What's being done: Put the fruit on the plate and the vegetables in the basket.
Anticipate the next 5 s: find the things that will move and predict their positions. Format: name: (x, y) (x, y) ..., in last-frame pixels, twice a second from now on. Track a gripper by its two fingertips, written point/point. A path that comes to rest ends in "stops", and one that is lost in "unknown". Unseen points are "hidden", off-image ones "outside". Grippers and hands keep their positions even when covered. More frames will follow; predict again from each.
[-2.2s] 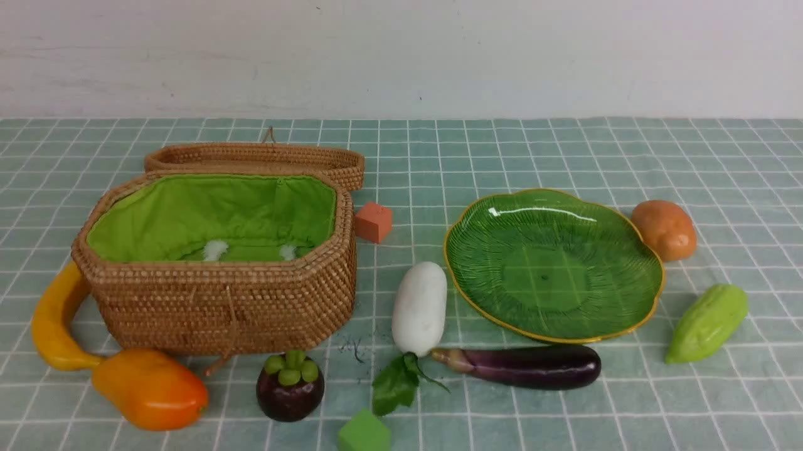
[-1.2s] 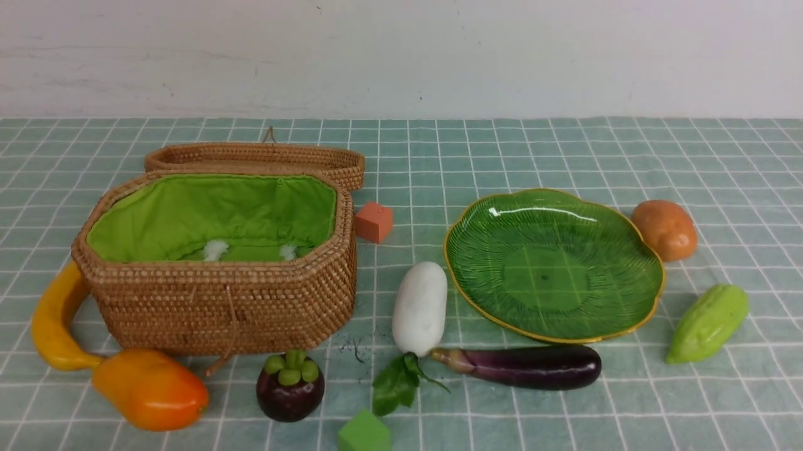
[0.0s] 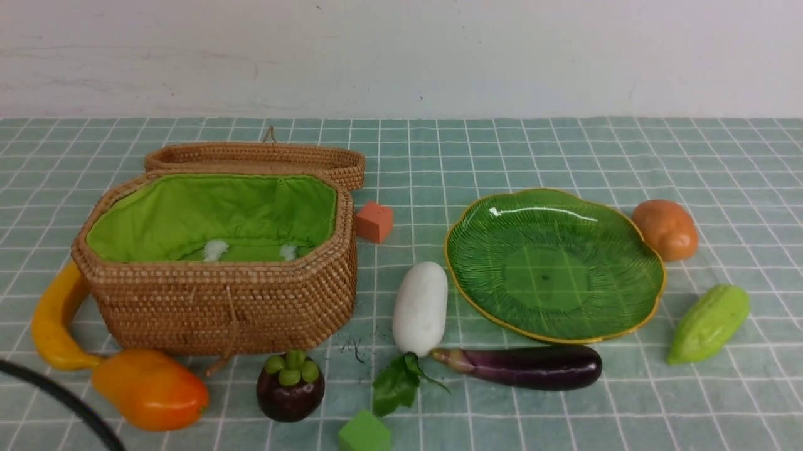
yellow banana: (56, 318) (56, 318) (56, 318) (56, 318) (56, 318) (50, 319) (44, 321) (73, 222) (113, 87) (454, 167) (547, 230)
robot's left gripper: outside (43, 367)/(43, 367) (11, 325)/(11, 325) (8, 322)/(46, 309) (17, 331)/(66, 316) (21, 331)/(62, 319) (27, 337)/(58, 328) (6, 311)/(38, 299) (16, 107)/(52, 105) (448, 179)/(474, 196) (520, 224)/(543, 240)

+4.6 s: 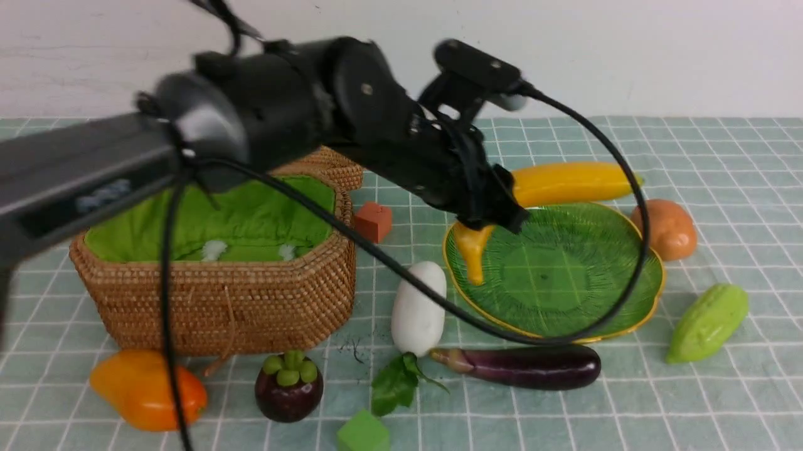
yellow banana: (537, 194) (550, 239) (541, 242) (532, 244) (524, 246) stops
orange mango: (149, 388) hidden hidden hidden (149, 389) (148, 394) (146, 399) (120, 411) (101, 418) (99, 420) (110, 413)
robot's left gripper: (481, 194)/(506, 211) (514, 225)/(545, 247) (479, 200)/(506, 219) (265, 200)/(265, 200) (121, 410)/(132, 407) (126, 405)/(198, 368) (135, 416)/(197, 382) (95, 438)/(165, 406) outside/(142, 443) outside outside

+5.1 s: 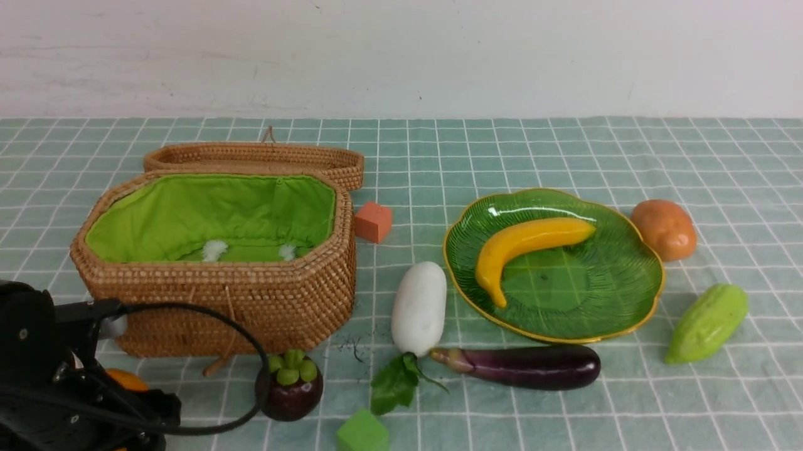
orange mango: (113, 411) (103, 366) (430, 225) (510, 247) (560, 260) (565, 259) stops
purple mangosteen: (290, 387) (290, 387) (290, 387) (290, 387) (290, 387) (290, 387) (290, 387) (290, 387) (309, 388) (307, 378) (395, 323)
robot's left gripper: outside (73, 393)/(150, 392) (399, 232)/(449, 270) (533, 255)/(573, 285) (528, 242)/(572, 277) (378, 227)/(378, 227) (276, 424)/(294, 435) (264, 364)/(330, 391) (279, 383)/(336, 407) (282, 382)/(334, 405) (357, 327)/(417, 358)

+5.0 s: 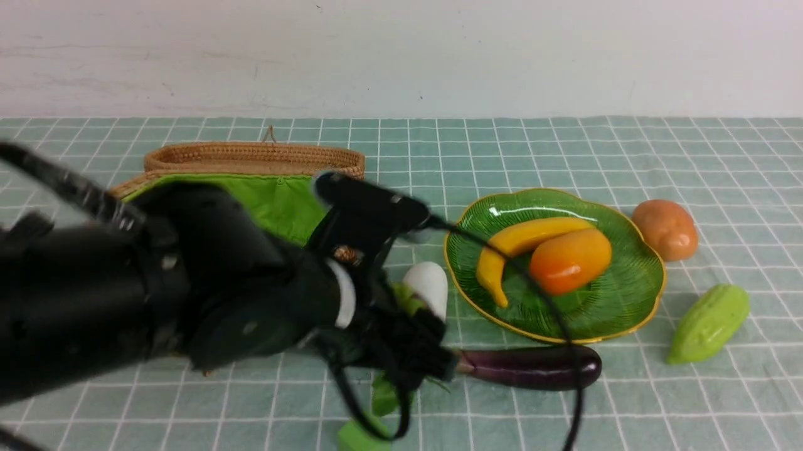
purple mangosteen: (395, 323) hidden hidden (622, 278) (614, 283) stops
white radish with leaves: (415, 326) (415, 326) (415, 326) (415, 326) (415, 326) (405, 323) (390, 267) (357, 236) (298, 243) (254, 248) (260, 251)
robot's left gripper: (357, 327)/(417, 358) (569, 289)/(616, 324) (567, 276)/(621, 317) (467, 220)/(490, 232) (411, 288)/(457, 316) (395, 306)/(438, 331) (394, 291)/(440, 313) (266, 122)/(311, 164) (206, 174)/(216, 220) (206, 142)/(243, 190) (156, 171)/(156, 171)
robot's right gripper: outside outside outside outside outside outside outside outside outside outside (661, 250)/(682, 240)

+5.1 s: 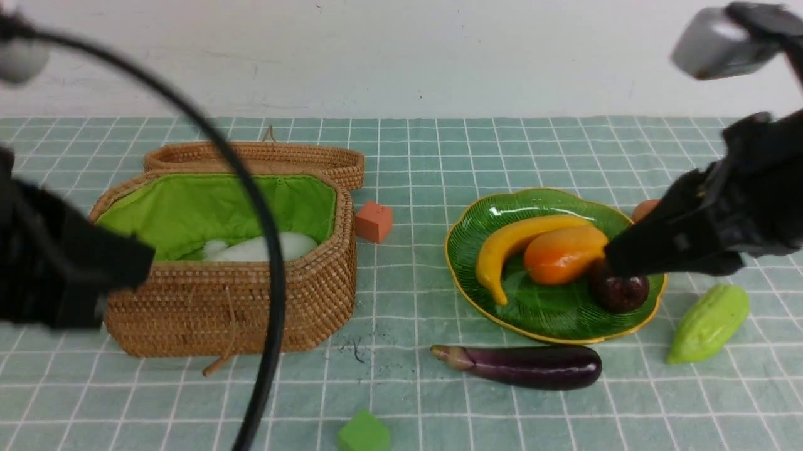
purple eggplant: (521, 366) (521, 366) (522, 367) (523, 368) (385, 222) (261, 231) hidden hidden hidden hidden hidden
light green gourd: (709, 323) (709, 323) (709, 323) (709, 323) (709, 323) hidden hidden (709, 323) (709, 323) (711, 326) (669, 276)
robot's left gripper: (143, 268)/(143, 268) (121, 440)/(121, 440) (125, 440)/(125, 440) (125, 440)/(125, 440) (122, 405)/(122, 405) (107, 347)/(107, 347) (118, 379)/(118, 379) (159, 432)/(159, 432) (158, 421)/(158, 421) (157, 415)/(157, 415) (157, 414)/(157, 415)
robot's right gripper: (603, 263)/(621, 252) (468, 382)/(473, 339) (463, 391)/(459, 349) (472, 391)/(470, 367) (336, 244)/(347, 220) (159, 147)/(173, 119) (188, 147)/(224, 90) (503, 47)/(503, 47) (735, 273)/(788, 290) (680, 305)/(729, 330) (703, 270)/(747, 286)

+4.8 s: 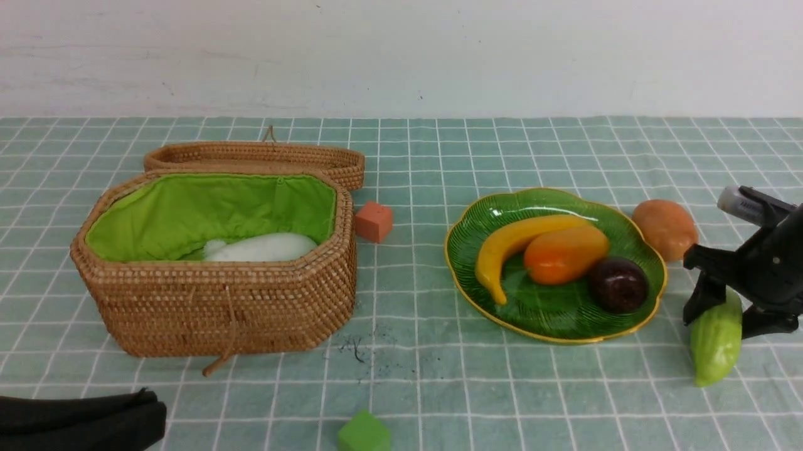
light green gourd: (715, 333) (600, 191) (271, 143) (185, 229) (183, 252) stops
orange-brown potato: (664, 231) (664, 231) hidden (664, 231) (664, 231) (664, 231) (664, 231) (666, 229) (671, 230) (603, 158) (350, 138)
robot's left gripper: (157, 414)/(157, 414) (152, 400)/(153, 401) (102, 338)/(103, 339) (111, 367)/(112, 367) (146, 430)/(146, 431) (149, 422)/(149, 423) (140, 361)/(141, 362) (141, 359)/(141, 360) (143, 367)/(145, 368) (144, 369)/(146, 371) (80, 346)/(83, 347)
robot's right gripper: (685, 313)/(726, 330) (616, 178)/(656, 183) (178, 115)/(211, 81) (177, 170)/(214, 116) (646, 5)/(648, 4) (715, 165)/(756, 170) (649, 208)/(702, 218) (638, 217)/(687, 228) (637, 218)/(683, 229) (663, 144)/(716, 151) (237, 87)/(289, 66)

